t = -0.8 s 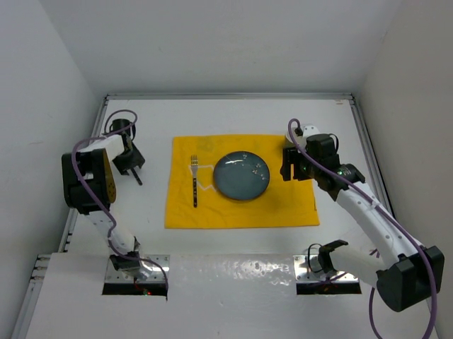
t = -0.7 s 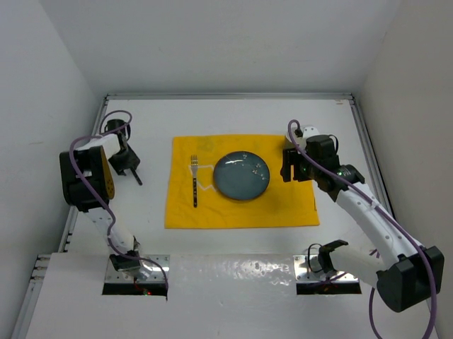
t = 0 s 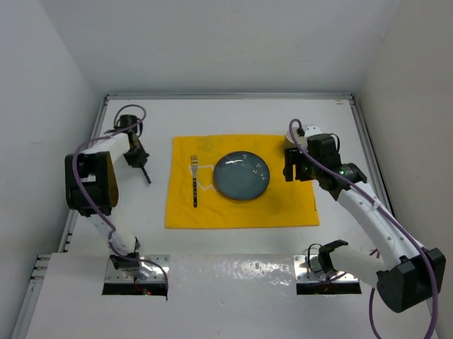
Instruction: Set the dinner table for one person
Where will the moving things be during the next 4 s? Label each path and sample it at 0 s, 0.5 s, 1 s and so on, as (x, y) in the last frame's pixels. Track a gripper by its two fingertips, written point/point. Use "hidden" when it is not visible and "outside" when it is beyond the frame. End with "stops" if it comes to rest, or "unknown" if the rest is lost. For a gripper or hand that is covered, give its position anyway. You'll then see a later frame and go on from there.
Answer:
dark-handled table knife: (138, 160) (222, 167) (274, 174) (282, 179) (288, 183) stops
robot's left gripper: (142, 166)/(144, 165) (231, 160)/(234, 160) (279, 183)/(281, 183) (285, 187)/(287, 187) (288, 188)/(291, 188) (280, 187)/(297, 185) (226, 157)/(247, 153) (124, 142)/(152, 133) (116, 152)/(146, 144)
robot's right gripper: (284, 171)/(303, 168) (295, 147)/(315, 146) (307, 151)/(329, 152) (310, 150)/(333, 152) (311, 150)/(334, 152) (311, 150)/(335, 152) (308, 139)/(333, 140) (311, 162)/(342, 163) (318, 164)/(349, 168)

